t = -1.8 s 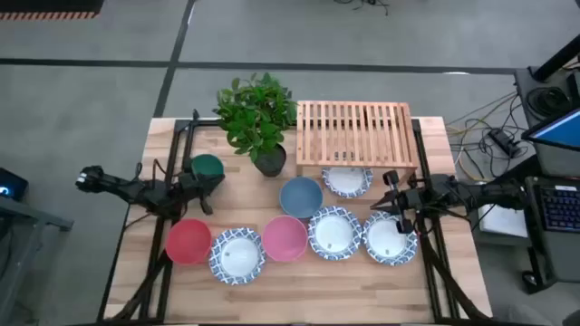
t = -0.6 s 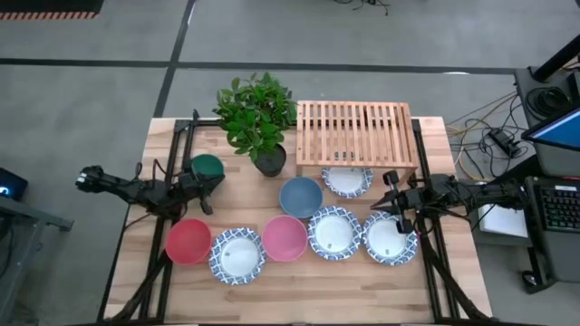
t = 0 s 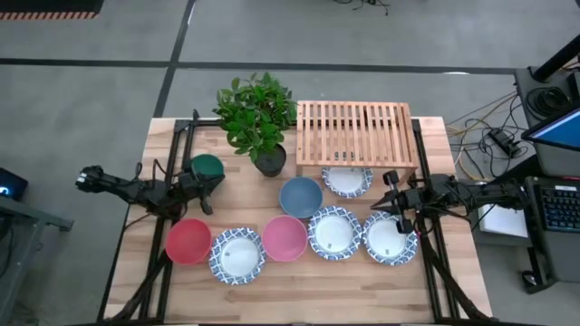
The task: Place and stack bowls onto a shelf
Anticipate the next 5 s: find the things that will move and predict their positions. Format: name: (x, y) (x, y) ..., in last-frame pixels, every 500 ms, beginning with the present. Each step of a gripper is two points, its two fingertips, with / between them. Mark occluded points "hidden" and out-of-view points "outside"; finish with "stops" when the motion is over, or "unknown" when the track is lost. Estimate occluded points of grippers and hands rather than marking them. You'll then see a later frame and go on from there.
robot's left gripper: (224, 176)/(224, 176) (224, 176)/(224, 176) (221, 171)/(221, 171) (223, 175)/(223, 175) (224, 175)/(224, 175) (222, 185)/(222, 185) (222, 188)/(222, 188) stops
robot's right gripper: (367, 210)/(367, 210) (367, 210)/(367, 210) (372, 201)/(372, 201) (367, 192)/(367, 192) (344, 198)/(344, 198) (317, 233)/(317, 233) (297, 254)/(297, 254) (292, 260)/(292, 260) (284, 264)/(284, 264) (271, 250)/(271, 250) (270, 254)/(270, 253)

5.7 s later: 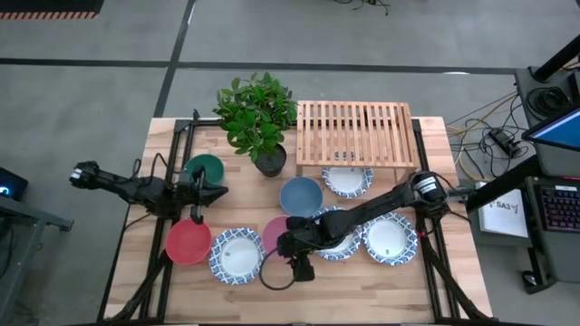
pink bowl: (285, 238) (285, 238) (286, 237) (285, 222) (307, 177) (336, 126) (334, 115) stops
robot's right gripper: (287, 263)/(286, 250) (288, 260)/(287, 253) (286, 258)/(286, 258) (285, 247)/(285, 247) (321, 190)/(321, 190) (333, 145)/(333, 145) (323, 133)/(323, 133) (322, 135)/(322, 135) (322, 137)/(325, 129) (319, 145)/(323, 137) (315, 227)/(319, 220)

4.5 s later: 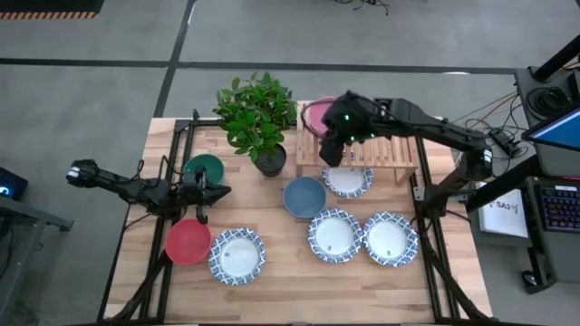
blue-rimmed paper bowl: (335, 235) (335, 235) (335, 235) (335, 235) (335, 237) (331, 245) (309, 246) (314, 208) (328, 138) (361, 95) (390, 109)
robot's right gripper: (319, 145)/(323, 137) (315, 227)/(319, 220) (317, 255)/(322, 249) (316, 256)/(321, 250) (312, 256)/(317, 251) (313, 257)/(314, 256) (291, 264)/(292, 262) (310, 233)/(311, 231) (327, 169)/(328, 167) (355, 116)/(356, 114) (382, 125)/(383, 124)

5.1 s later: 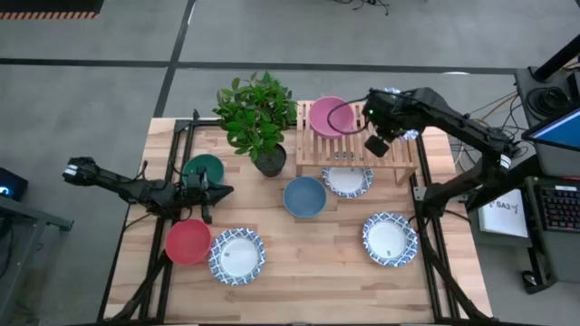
blue-rimmed paper bowl: (395, 114) (393, 122) (389, 124) stops
robot's left gripper: (233, 189)/(233, 189) (233, 189)/(233, 189) (233, 189)/(233, 189) (234, 197)/(234, 197) (236, 208)/(236, 208) (241, 206)/(241, 206) (233, 197)/(233, 197) (214, 186)/(214, 186) (210, 180)/(213, 181) (214, 180)/(222, 185) (217, 183)/(223, 186)
robot's right gripper: (384, 131)/(385, 129) (380, 141)/(381, 140) (371, 143)/(376, 138) (363, 144)/(369, 138) (342, 185)/(343, 178) (342, 210)/(342, 206) (344, 217)/(344, 213) stops

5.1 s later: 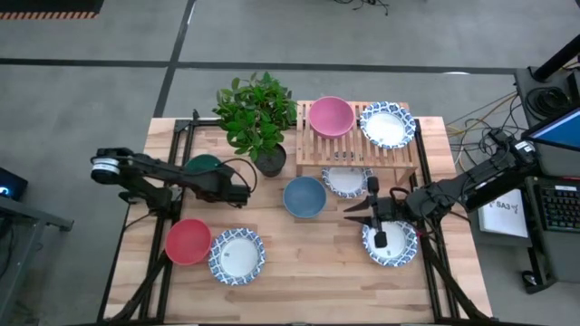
green bowl: (203, 173) (205, 180) (237, 198) (275, 191) (300, 177) (314, 158) (325, 137) (332, 108) (328, 94) (326, 94) (327, 101)
robot's left gripper: (218, 184)/(222, 186) (225, 192)/(225, 192) (246, 222)/(246, 222) (285, 218)/(285, 218) (309, 207)/(309, 207) (320, 183)/(320, 183) (329, 161)/(329, 161) (334, 134)/(334, 134) (337, 116)/(337, 116) (333, 117)/(333, 117) (335, 125)/(335, 125)
robot's right gripper: (344, 217)/(344, 213) (345, 220)/(344, 216) (345, 223)/(345, 219) (358, 243)/(356, 239) (366, 245)/(363, 240) stops

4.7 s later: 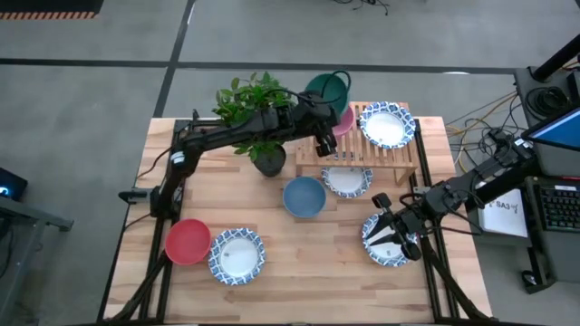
green bowl: (326, 97) (328, 104) (330, 112) stops
robot's left gripper: (334, 120)/(334, 120) (335, 125)/(335, 125) (334, 120)/(337, 129) (337, 112)/(341, 122) (338, 120)/(341, 128) (339, 118)/(342, 126) (341, 118)/(341, 120) (339, 122)/(339, 122) (337, 127)/(337, 127) (337, 145)/(337, 145) (311, 165)/(311, 165)
robot's right gripper: (370, 245)/(368, 240) (370, 244)/(368, 240) (370, 244)/(367, 240) (370, 244)/(367, 240) (370, 244)/(367, 240) (370, 244)/(367, 240) (370, 244)/(367, 240) (370, 244)/(367, 240) (370, 244)/(367, 240) (361, 230)/(360, 226) (359, 223)/(358, 218)

